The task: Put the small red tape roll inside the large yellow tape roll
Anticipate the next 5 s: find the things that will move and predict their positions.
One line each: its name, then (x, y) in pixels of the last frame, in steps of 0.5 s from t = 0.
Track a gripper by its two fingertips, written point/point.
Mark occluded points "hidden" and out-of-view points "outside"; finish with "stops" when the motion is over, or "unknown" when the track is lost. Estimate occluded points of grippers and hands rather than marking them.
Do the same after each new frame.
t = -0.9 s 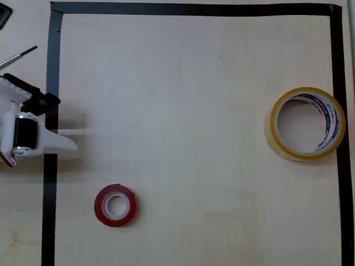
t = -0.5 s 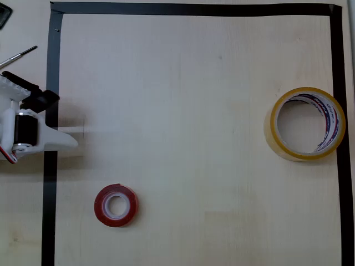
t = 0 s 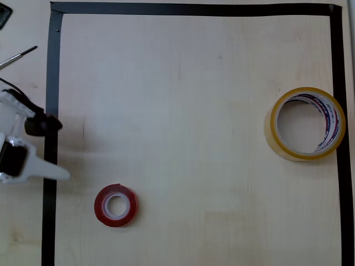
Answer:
small red tape roll: (116, 206) (116, 206) (114, 204) (112, 203) (110, 202) (137, 175) (168, 150) (204, 130) (232, 115) (247, 107) (256, 104)
gripper: (69, 176)/(69, 176) (73, 192)/(77, 194) (90, 188)/(101, 194) (101, 197)/(113, 204) (93, 195)/(102, 200) (100, 190)/(107, 194) (155, 140)/(162, 141) (195, 129)/(201, 129) (218, 118)/(224, 117) (234, 104)/(241, 103) (241, 104)/(247, 102)

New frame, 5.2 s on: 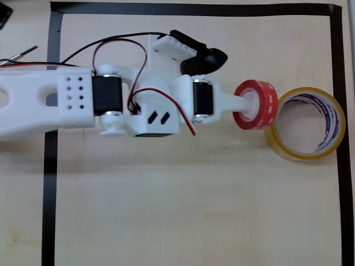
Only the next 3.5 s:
small red tape roll: (256, 105) (272, 109) (284, 116) (295, 124) (306, 131) (297, 131) stops
gripper: (241, 107)/(248, 106) (258, 112)/(265, 111) (268, 113)/(274, 112) (274, 111)/(281, 110) (276, 123)/(295, 123) (250, 119)/(266, 119) (143, 132)/(143, 132) (86, 135)/(86, 135)

